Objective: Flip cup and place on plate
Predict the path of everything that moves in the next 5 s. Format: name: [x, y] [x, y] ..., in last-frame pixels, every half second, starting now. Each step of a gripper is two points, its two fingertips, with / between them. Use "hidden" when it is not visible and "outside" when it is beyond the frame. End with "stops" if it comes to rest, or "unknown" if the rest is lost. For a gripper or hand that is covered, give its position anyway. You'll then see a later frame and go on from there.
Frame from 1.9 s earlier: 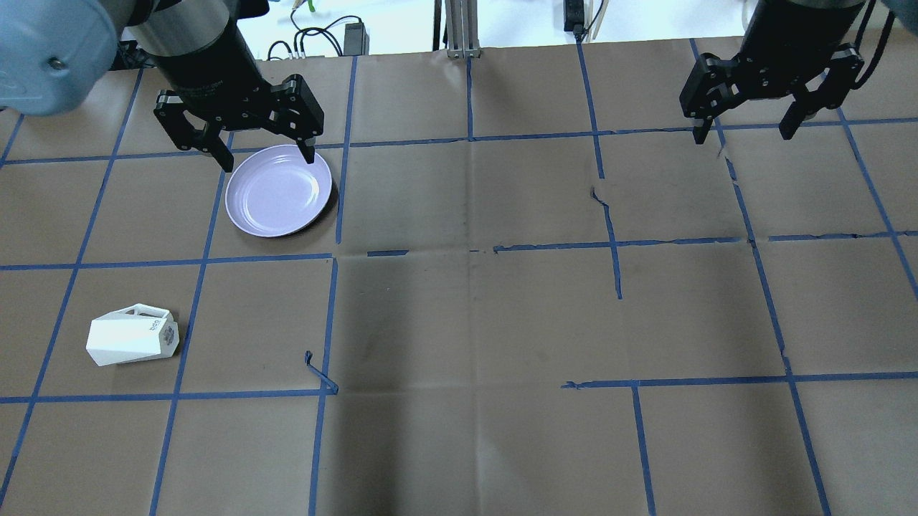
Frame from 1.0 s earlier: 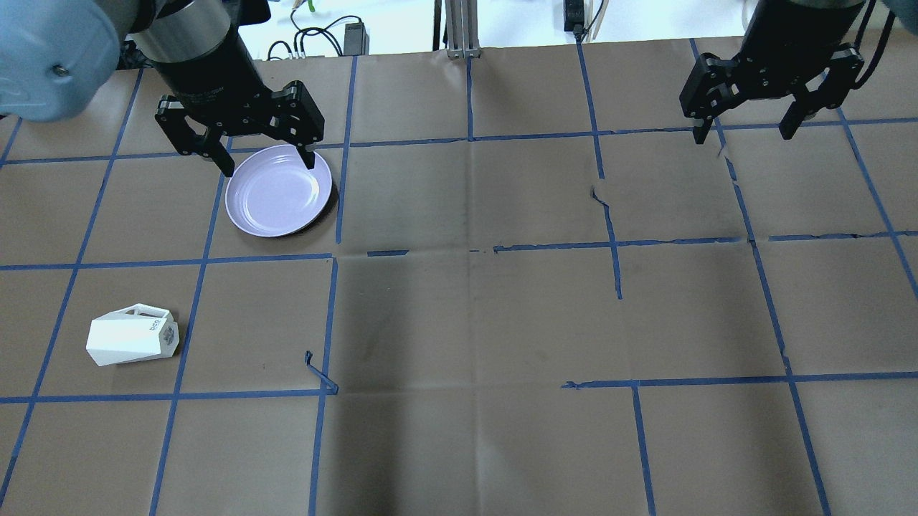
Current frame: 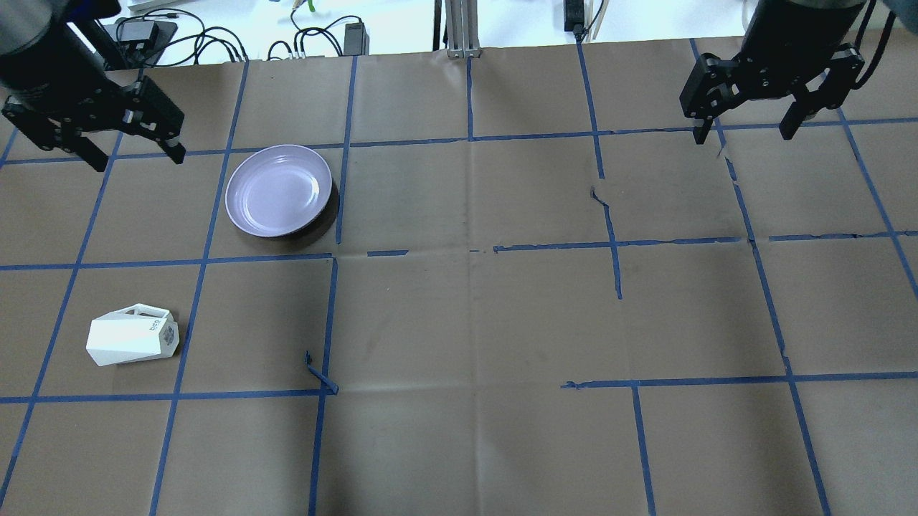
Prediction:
white faceted cup: [132, 335] [132, 335] [132, 335] [132, 335] [132, 335] [132, 335] [132, 335] [132, 335] [132, 334] [113, 326] [59, 295]
robot's left gripper: [58, 175]/[128, 169] outside/[8, 230] outside outside [38, 322]/[32, 315] [83, 333]/[65, 326] [104, 334]/[80, 325] [107, 334]/[85, 326] [107, 333]/[97, 331] [90, 326]/[88, 326] [30, 291]/[29, 290]

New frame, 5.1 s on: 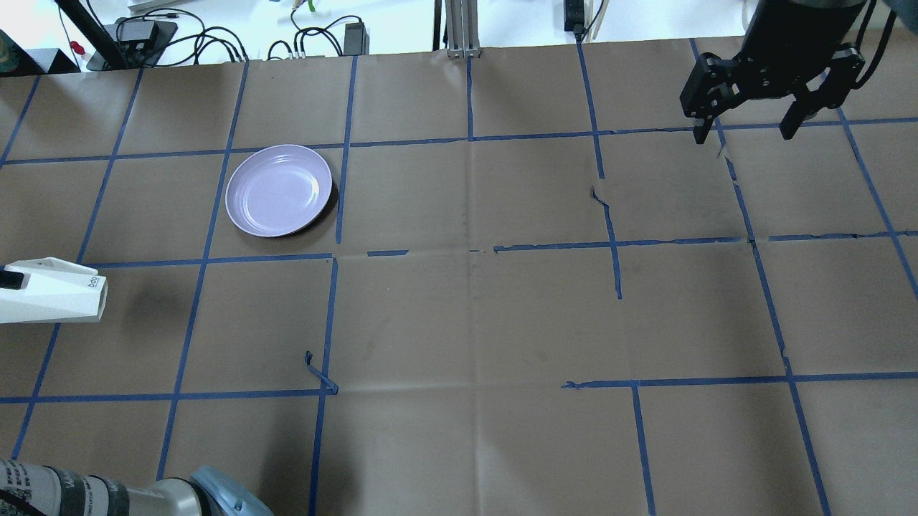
white faceted cup: [52, 291] [46, 238] [101, 194] [158, 151] [231, 145] [253, 166] [263, 187] stops
robot's left gripper: [25, 284]/[24, 283] [25, 225]/[26, 224] [105, 155]/[107, 155] [214, 122]/[217, 123] [255, 128]/[257, 128] [269, 153]/[271, 153] [273, 176]/[275, 176] [252, 164]/[283, 170] [204, 138]/[259, 148] [187, 142]/[257, 144] [229, 157]/[304, 156]

